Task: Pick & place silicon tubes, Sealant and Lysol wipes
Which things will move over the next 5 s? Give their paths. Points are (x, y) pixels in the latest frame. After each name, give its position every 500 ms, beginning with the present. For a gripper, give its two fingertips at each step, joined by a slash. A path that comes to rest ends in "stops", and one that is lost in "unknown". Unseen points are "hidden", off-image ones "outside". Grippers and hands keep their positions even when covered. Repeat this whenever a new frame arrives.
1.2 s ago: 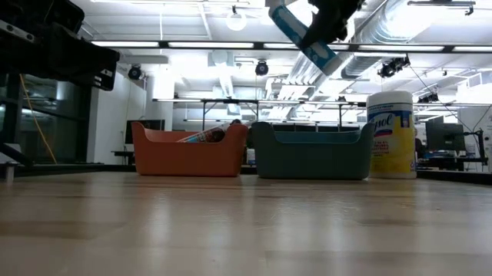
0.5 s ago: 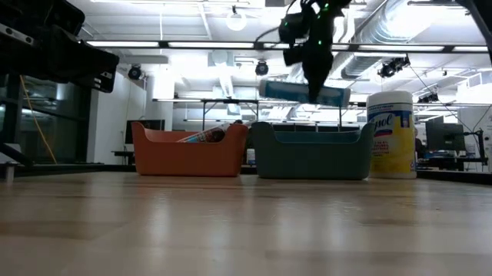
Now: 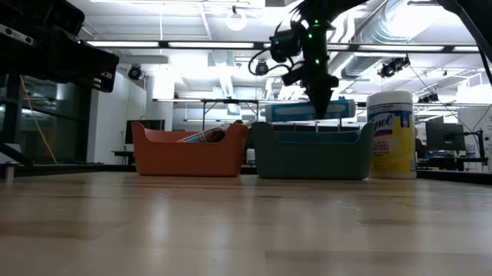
blue and white sealant tube: (311, 111) (311, 121) (311, 131) (311, 139) hidden hidden hidden hidden hidden hidden hidden
robot's right gripper: (322, 117)/(319, 115) (333, 135)/(328, 131) (324, 148)/(319, 143) (319, 149)/(314, 144) (321, 149)/(315, 143) (320, 146)/(317, 140) (316, 144)/(318, 142) (320, 144)/(320, 144) (323, 144)/(323, 144) (324, 151)/(324, 151) (325, 150)/(325, 150)

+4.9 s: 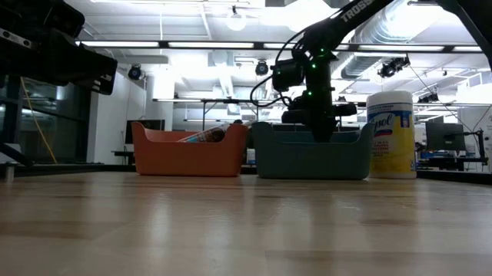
robot's left gripper: (112, 68)/(112, 68) (112, 68)/(112, 68) (113, 69)/(113, 69) (125, 64)/(125, 64) (136, 58)/(136, 58) (139, 69)/(139, 69) (137, 58)/(137, 58) (124, 47)/(124, 47) (119, 63)/(119, 63) stops
robot's right gripper: (323, 152)/(323, 152) (321, 119)/(321, 119) (325, 68)/(325, 68) (368, 64)/(368, 64) (379, 65)/(379, 65) (379, 68)/(379, 68) (379, 70)/(379, 70) stops

